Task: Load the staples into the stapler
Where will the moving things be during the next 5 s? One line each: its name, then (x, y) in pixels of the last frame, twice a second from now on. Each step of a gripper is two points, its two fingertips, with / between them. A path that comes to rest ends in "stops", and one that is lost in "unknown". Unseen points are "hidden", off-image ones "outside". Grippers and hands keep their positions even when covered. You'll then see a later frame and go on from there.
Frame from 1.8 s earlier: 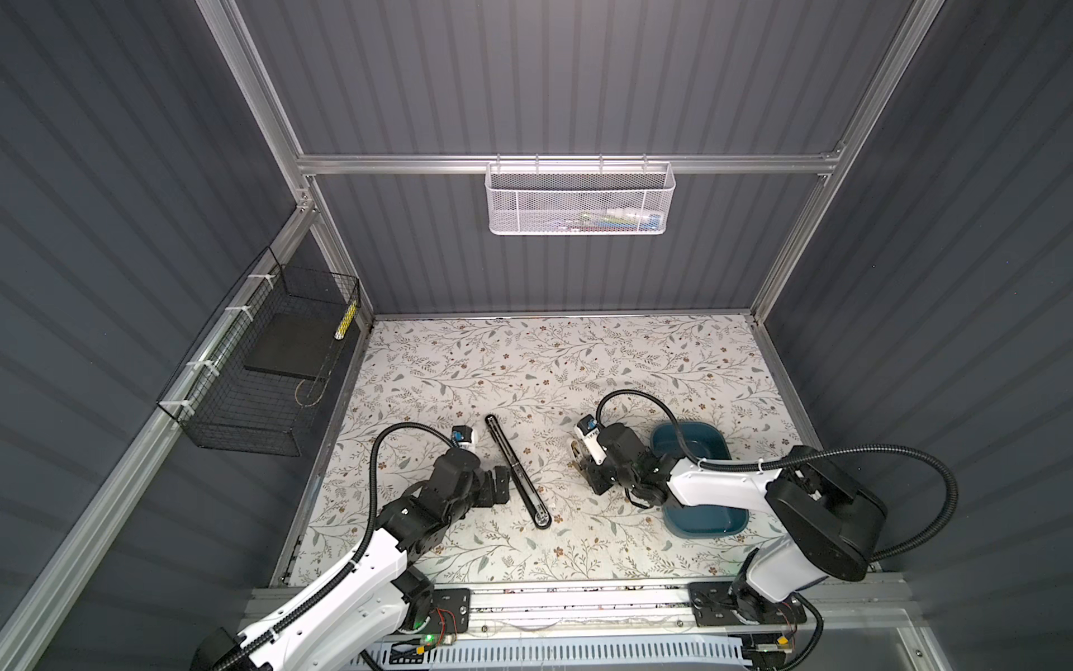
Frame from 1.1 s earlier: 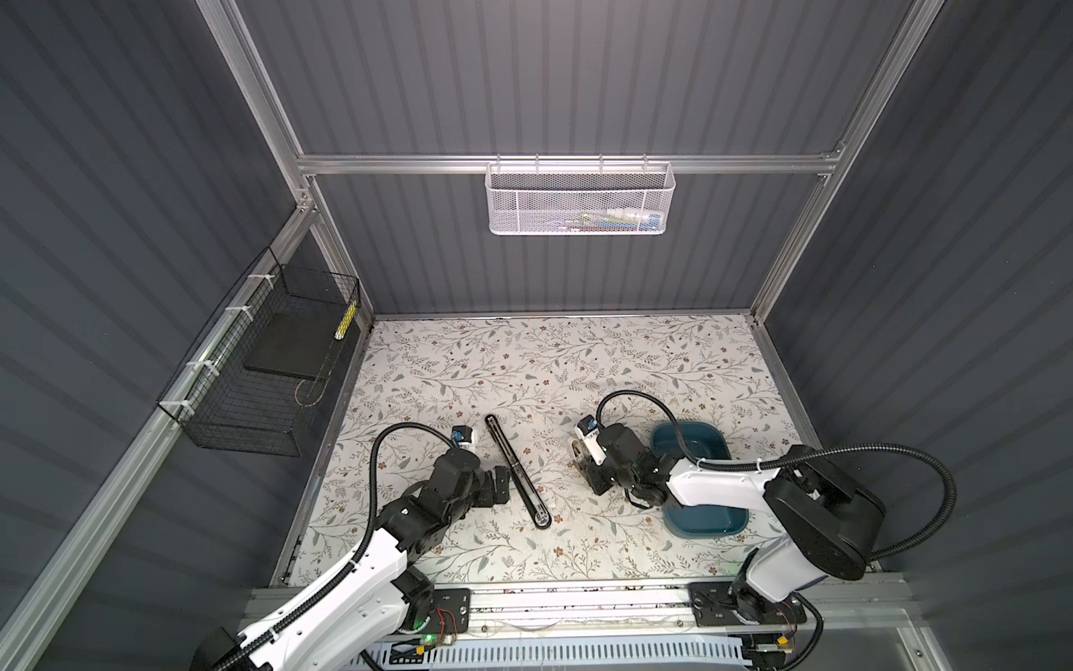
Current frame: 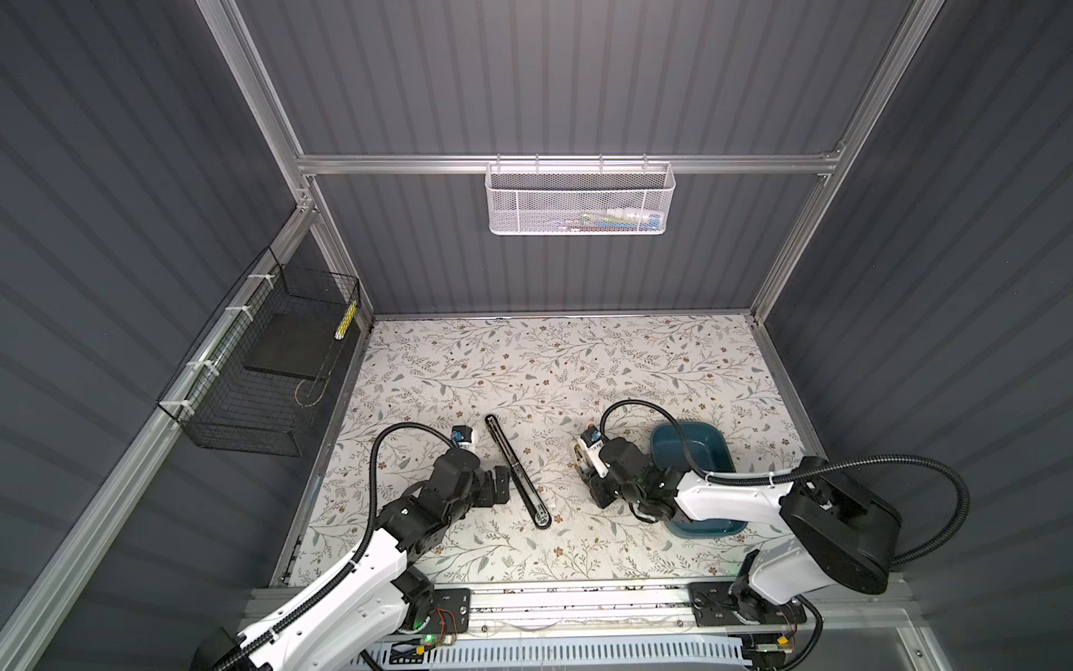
robot's left gripper: (467, 472)/(509, 471) (467, 472)/(509, 471) (468, 471)/(509, 471) (467, 471)/(509, 470) (467, 471)/(509, 470) (467, 471)/(509, 470) (467, 470)/(509, 470) (478, 469)/(517, 470) (567, 461)/(604, 476) (574, 463)/(601, 473) (570, 463)/(589, 470)
robot's right gripper: (582, 478)/(592, 471) (582, 479)/(592, 472) (584, 484)/(595, 477) (586, 470)/(595, 464) (589, 473)/(593, 471) (592, 470)/(592, 470) (599, 464)/(599, 464) (602, 457)/(619, 452) (618, 441)/(636, 439) stops

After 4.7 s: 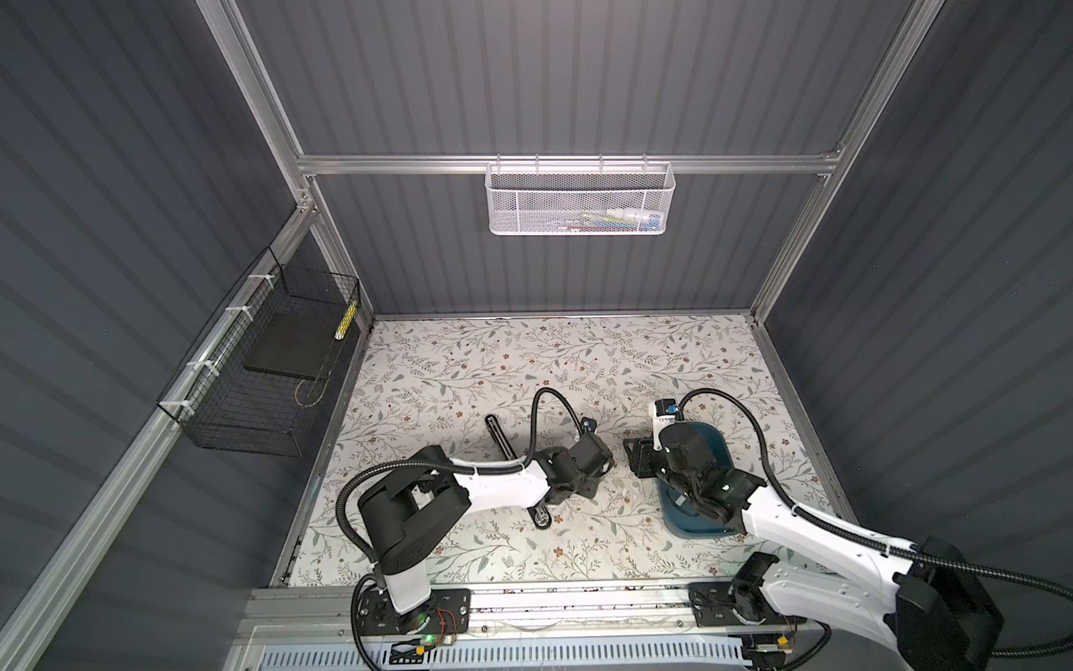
small beige stapler: hidden hidden hidden (583, 441) (583, 439) (581, 451) (582, 458) (583, 459) (582, 459) (580, 459) (571, 465)
robot's left gripper: (572, 465)/(595, 473) (563, 464)/(582, 469) (561, 462)/(569, 463) (568, 466)/(575, 464) (575, 454)/(582, 450) (563, 450)/(572, 445) (558, 446)/(576, 442) (565, 427)/(586, 426) (561, 433)/(579, 433) stops
robot's right gripper: (625, 441)/(643, 440) (624, 442)/(641, 441) (622, 446)/(638, 446) (605, 442)/(620, 442) (590, 440)/(608, 441) (590, 428)/(610, 429) (594, 437)/(613, 438) (602, 436)/(621, 436) (612, 432)/(630, 433) (616, 433)/(634, 434) (615, 442)/(633, 442)

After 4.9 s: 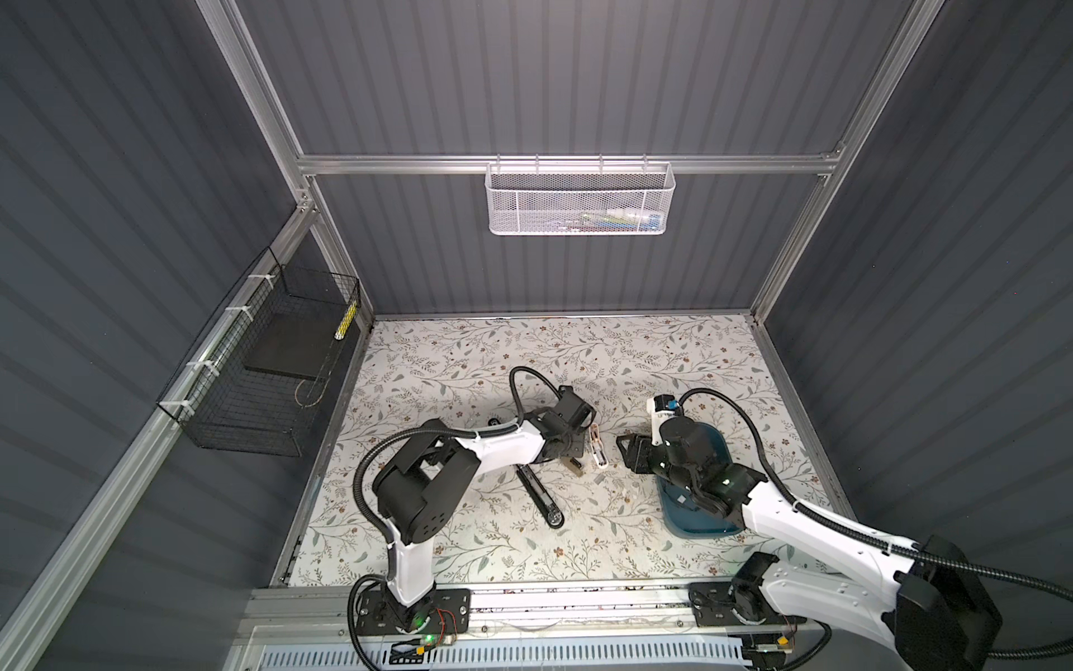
robot's left gripper: (566, 439)/(572, 439) (569, 433)/(575, 435) (572, 433)/(578, 436) (568, 439)/(574, 441) (563, 438)/(570, 441) (562, 433)/(574, 439) (530, 420)/(566, 430) (512, 410)/(551, 414) (487, 419)/(527, 414) (482, 418)/(524, 412) (483, 431)/(526, 428)
robot's right gripper: (618, 439)/(635, 440) (595, 456)/(613, 451) (576, 473)/(594, 464) (566, 472)/(580, 465) (559, 476)/(576, 467) (560, 468)/(568, 464) (573, 475)/(582, 470) (562, 472)/(572, 467) (560, 476)/(580, 466) (591, 471)/(605, 470) (601, 477)/(611, 478)

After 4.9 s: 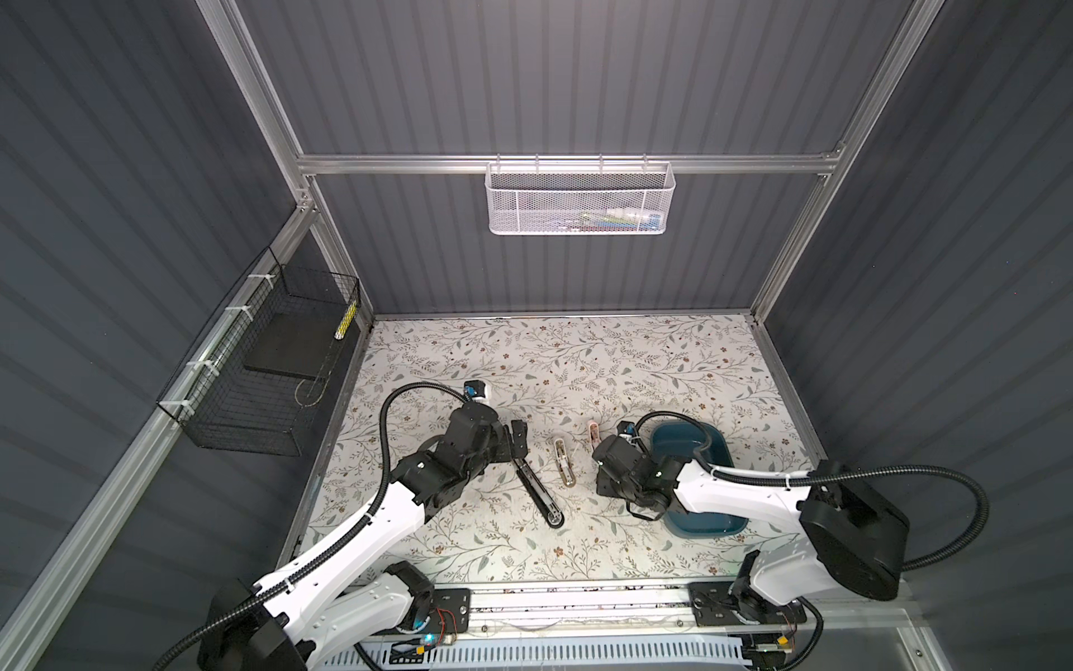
robot's left gripper: (482, 430)/(525, 426) (483, 431)/(526, 428) (483, 431)/(526, 429) (502, 436)/(542, 436) (517, 432)/(556, 432) (511, 432)/(550, 432) (506, 431)/(546, 431) (481, 428)/(525, 425) (435, 438)/(480, 431) stops
robot's right gripper: (601, 476)/(612, 477) (599, 477)/(607, 478) (599, 472)/(599, 472) (603, 474)/(603, 474) (603, 458)/(611, 459) (599, 469)/(603, 469) (600, 473)/(600, 473) (641, 448)/(641, 448) (692, 466)/(692, 466) (679, 458)/(686, 461) (684, 458)/(695, 464)

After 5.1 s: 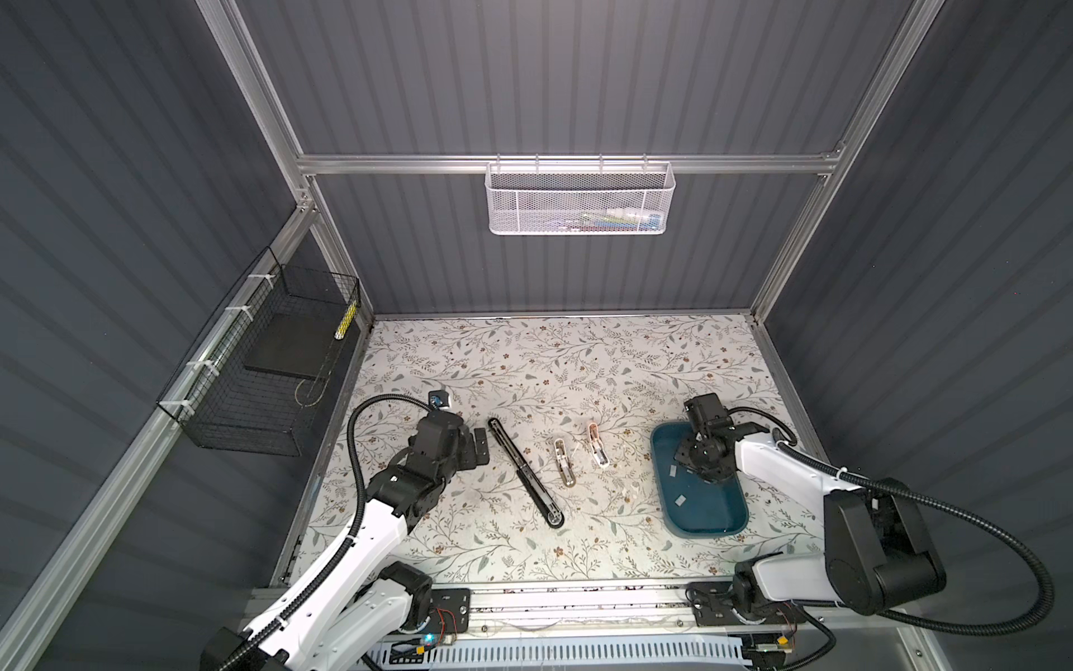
robot's left gripper: (437, 438)/(482, 434) (438, 438)/(483, 434) (438, 438)/(483, 434) (439, 438)/(484, 434) (439, 438)/(484, 434) (439, 438)/(484, 434) (439, 438)/(484, 434) (440, 438)/(484, 434) (448, 439)/(492, 432) (461, 453)/(502, 444) (464, 476)/(503, 471)
robot's right gripper: (685, 459)/(696, 465) (684, 459)/(694, 464) (685, 457)/(696, 462) (685, 465)/(697, 471) (684, 465)/(694, 471) (684, 465)/(695, 471) (689, 467)/(694, 470) (687, 462)/(691, 464) (677, 442)/(682, 443) (618, 440)/(622, 439) (586, 459)/(589, 457)

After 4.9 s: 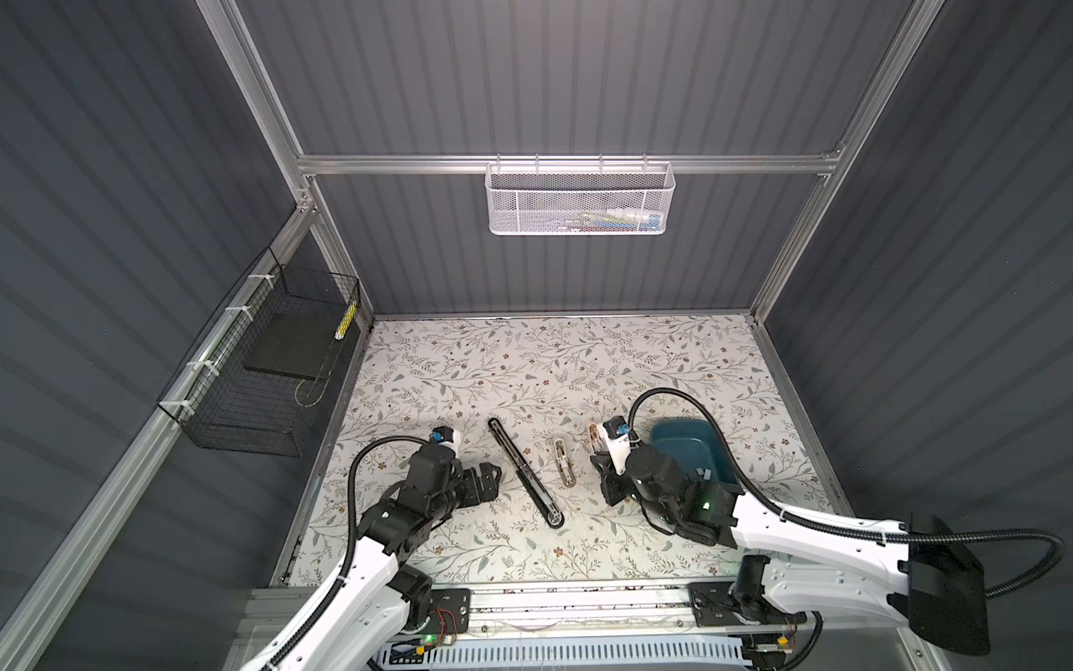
robot's right gripper: (592, 457)/(595, 455) (571, 464)/(574, 462) stops

